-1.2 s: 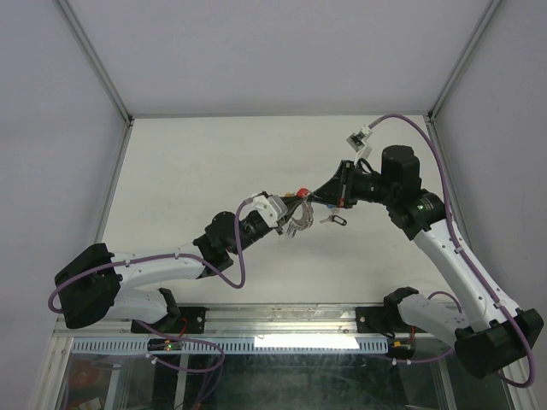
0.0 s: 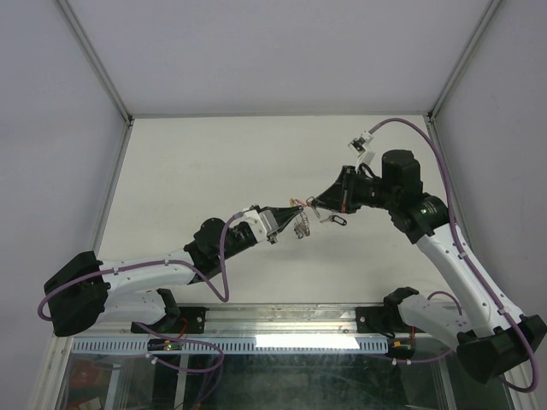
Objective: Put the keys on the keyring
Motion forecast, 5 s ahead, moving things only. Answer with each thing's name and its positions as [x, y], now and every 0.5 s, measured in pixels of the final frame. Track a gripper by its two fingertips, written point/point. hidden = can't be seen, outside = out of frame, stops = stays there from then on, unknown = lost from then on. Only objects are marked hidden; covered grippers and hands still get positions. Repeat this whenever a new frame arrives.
large metal keyring with yellow grip: [300, 219] [299, 223] [299, 227] [294, 227] [288, 226] [264, 205] [267, 194] [271, 192] [267, 191] stops
key with red tag: [308, 204] [306, 206] [307, 211] [296, 212] [282, 211] hidden [275, 182] [265, 178] [259, 176] stops
robot's left gripper: [303, 207]/[303, 208] [305, 210]/[305, 211] [305, 211]/[306, 212] [306, 212]/[306, 213] [297, 208]/[297, 209] [261, 182]/[262, 182] [273, 178]/[274, 179] [272, 163]/[273, 163] [251, 149]/[274, 158] [204, 154]/[235, 155] [157, 188]/[190, 182]
robot's right gripper: [314, 201]/[314, 201] [312, 206]/[312, 206] [310, 210]/[310, 210] [309, 211]/[310, 211] [327, 198]/[337, 197] [330, 197]/[348, 195] [330, 200]/[349, 198] [327, 209]/[350, 206] [319, 217]/[344, 211] [342, 199]/[371, 196] [369, 199]/[399, 204]

